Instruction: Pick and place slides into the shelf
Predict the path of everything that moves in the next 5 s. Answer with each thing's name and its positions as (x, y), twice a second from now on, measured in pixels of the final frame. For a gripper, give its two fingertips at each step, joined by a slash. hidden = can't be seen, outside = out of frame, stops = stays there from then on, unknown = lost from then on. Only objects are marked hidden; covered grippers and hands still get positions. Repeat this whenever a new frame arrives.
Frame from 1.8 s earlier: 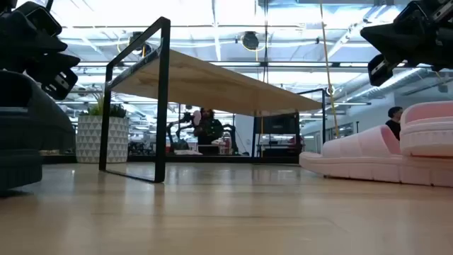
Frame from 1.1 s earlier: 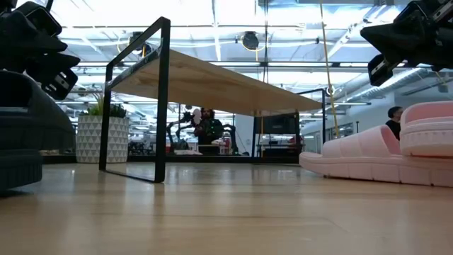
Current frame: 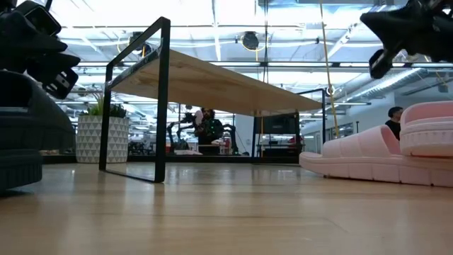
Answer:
robot's left gripper: (76, 62)/(64, 50) (89, 57)/(80, 47) outside outside outside outside outside outside outside outside (15, 39)/(7, 24)
robot's right gripper: (361, 18)/(361, 18) (367, 2)/(367, 2) (371, 15)/(371, 15) (373, 13)/(373, 13) outside outside stops

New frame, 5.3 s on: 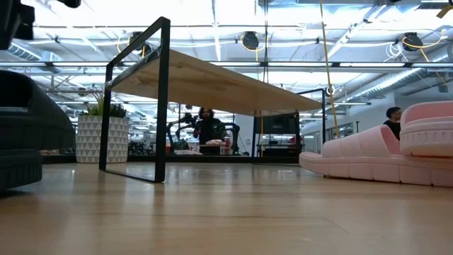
robot's left gripper: outside outside outside (5, 40)/(10, 29) (44, 77)/(42, 67) (37, 82)/(34, 67) (39, 100)/(35, 87) (33, 99)/(27, 84) (37, 106)/(31, 92) (14, 110)/(5, 94) (10, 105)/outside

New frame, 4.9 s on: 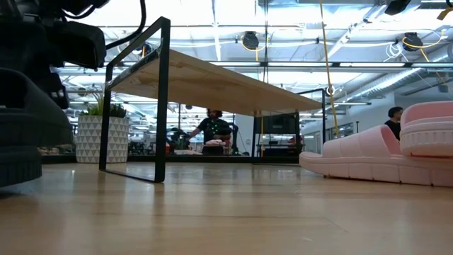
black slide sandal: (30, 111) (31, 116) (25, 111) (24, 111) (24, 109) (27, 94) (30, 48) hidden hidden (230, 3) (237, 22)
robot's left gripper: (9, 105)/outside (6, 118)/outside outside outside outside outside outside outside outside outside (205, 11)/(205, 11)

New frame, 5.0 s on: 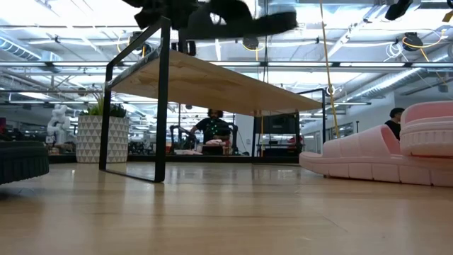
black slide sandal: (237, 22) (228, 56) (222, 57) (223, 57) (224, 58) (224, 61) (226, 65) stops
robot's left gripper: (205, 11)/(205, 11) (201, 35)/(201, 35) (194, 38)/(194, 38) (195, 32)/(195, 32) (197, 40)/(197, 40) (192, 57)/(192, 57) (191, 68)/(191, 67) (189, 76)/(191, 70) (185, 74)/(188, 65) (176, 47)/(178, 37) outside

